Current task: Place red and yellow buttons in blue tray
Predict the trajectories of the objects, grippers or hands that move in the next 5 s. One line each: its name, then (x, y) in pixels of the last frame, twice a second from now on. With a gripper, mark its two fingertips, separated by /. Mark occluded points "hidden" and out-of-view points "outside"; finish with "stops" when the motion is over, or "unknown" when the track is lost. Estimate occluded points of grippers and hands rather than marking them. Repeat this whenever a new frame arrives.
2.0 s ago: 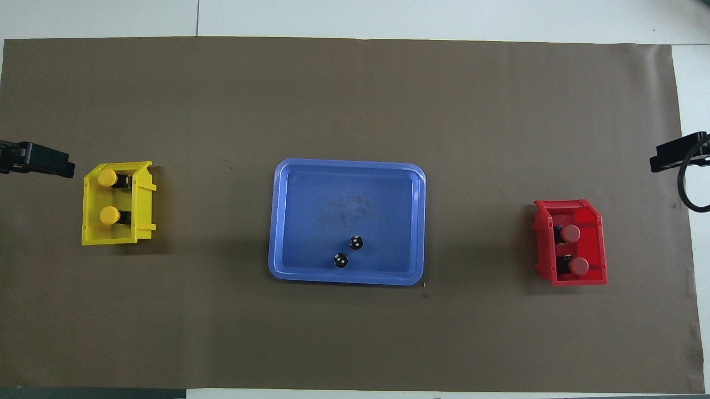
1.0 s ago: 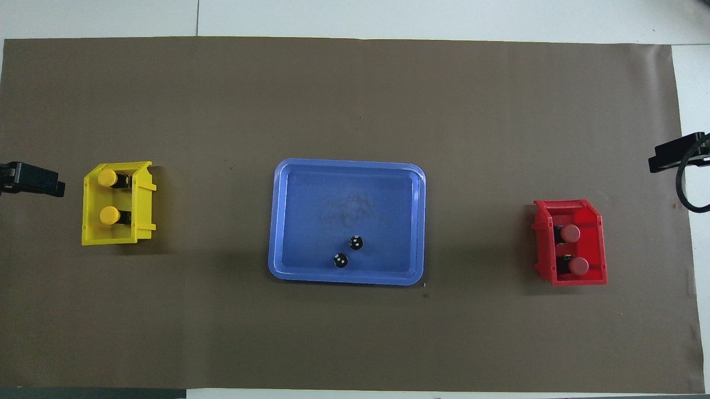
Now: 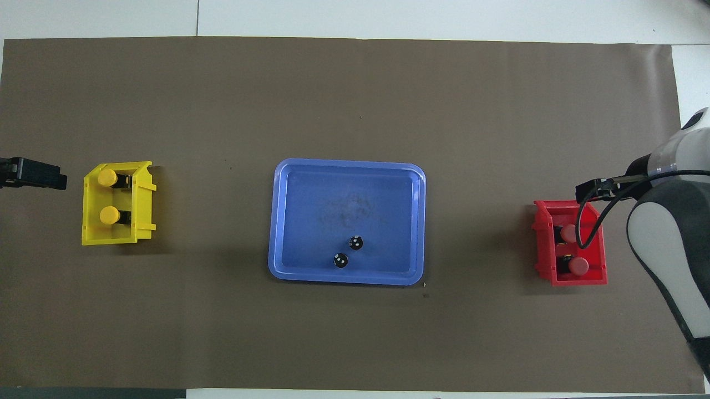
red button: (567, 234) (567, 234) (567, 234) (567, 234) (567, 234) (567, 234) (567, 234) (567, 234) (570, 229) (588, 213) (470, 181)
robot's left gripper: (58, 181)/outside (56, 181)/outside (47, 181)/outside (49, 181)/outside (49, 182)/outside (49, 182)/outside (49, 182)/outside (49, 181)/outside (49, 177)/outside (94, 174)/(48, 175) (116, 169)/(84, 170)
robot's right gripper: (620, 194)/(580, 197) (587, 211)/(557, 214) (585, 223)/(556, 225) (589, 227)/(560, 230) (586, 230)/(559, 233) (584, 230)/(558, 233) (582, 231)/(558, 234) (581, 231)/(558, 233) (576, 228)/(558, 230) (609, 210)/(588, 214) (497, 173)/(475, 173)

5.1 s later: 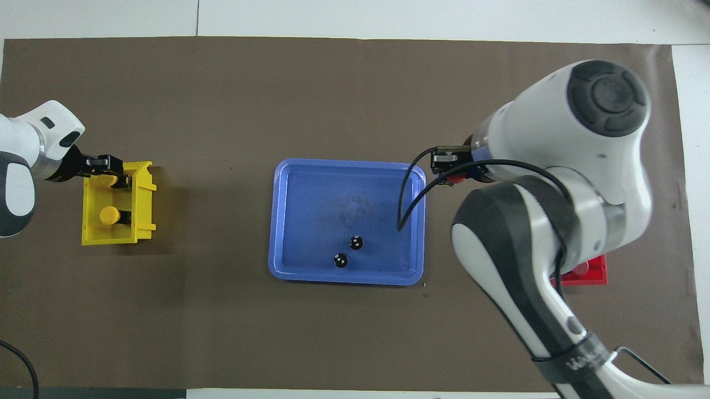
red button: (454, 176) hidden hidden (366, 209) stops
red button: (574, 266) (574, 266) (574, 266) (574, 266) (574, 266) (574, 266) (574, 266) (574, 266) (574, 266) (575, 266) (560, 256)
yellow button: (113, 178) (113, 178) (113, 178) (96, 165) (192, 165) (323, 192) (328, 194) hidden (324, 193) stops
robot's left gripper: (117, 170)/(86, 171) (122, 176)/(92, 177) (117, 174)/(97, 175) (94, 161)/(73, 161) (212, 153)/(191, 157) (324, 185)/(305, 188) (330, 188)/(312, 190) (336, 191)/(312, 194) (334, 180)/(291, 186) (230, 163)/(181, 163) (86, 166)/(33, 160)
robot's right gripper: (474, 172)/(452, 171) (388, 195)/(369, 194) (375, 209)/(357, 210) (387, 195)/(357, 195) (506, 186)/(472, 186) (584, 226)/(552, 230) (599, 246)/(569, 250) (596, 254)/(568, 258) (590, 261)/(563, 265) (585, 263)/(565, 267) (594, 248)/(575, 252)

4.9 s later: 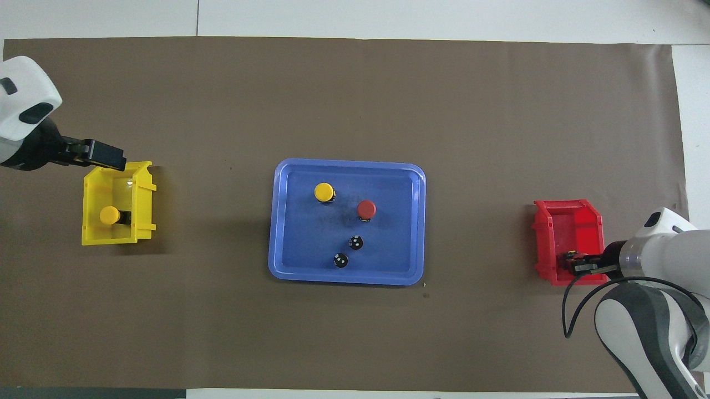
red button: (578, 265) (515, 233) (453, 202) (412, 189) (405, 200) (402, 202) stops
yellow button: (114, 216) (114, 216) (114, 216) (114, 216) (114, 216) (114, 216) (106, 202) (159, 188) (250, 190) (280, 191) (292, 195)
robot's left gripper: (117, 163)/(64, 159) (72, 162)/(19, 157) (108, 182)/(64, 180) (119, 199)/(86, 198) (120, 207)/(89, 207) (122, 214)/(95, 215) (113, 206)/(95, 206) (138, 174)/(117, 176) (282, 184)/(264, 189) (297, 185)/(280, 190) (298, 189)/(281, 194)
robot's right gripper: (588, 259)/(570, 262) (543, 200)/(521, 203) (429, 170)/(409, 170) (421, 187)/(403, 188) (416, 194)/(399, 195) (412, 201)/(392, 202) (454, 176)/(409, 177) (593, 134)/(537, 125) (708, 150)/(642, 147) outside/(676, 163) outside/(657, 175)

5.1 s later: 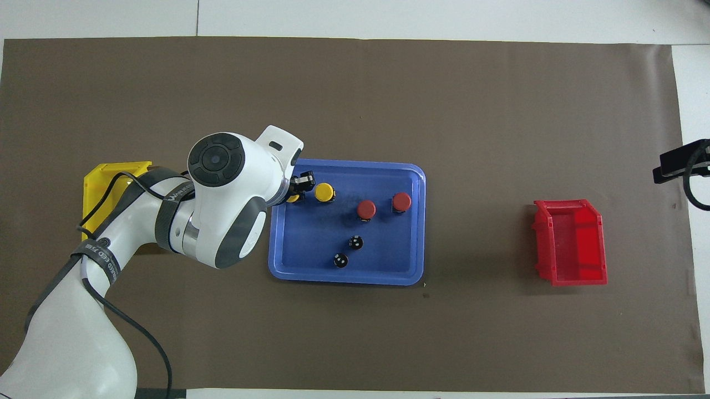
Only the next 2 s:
robot's left gripper: (299, 189)/(282, 194) (306, 187)/(271, 197) (252, 172)/(205, 178) (139, 171)/(85, 172) (89, 186)/(31, 187)
robot's right gripper: outside/(659, 175) outside/(673, 176) stops

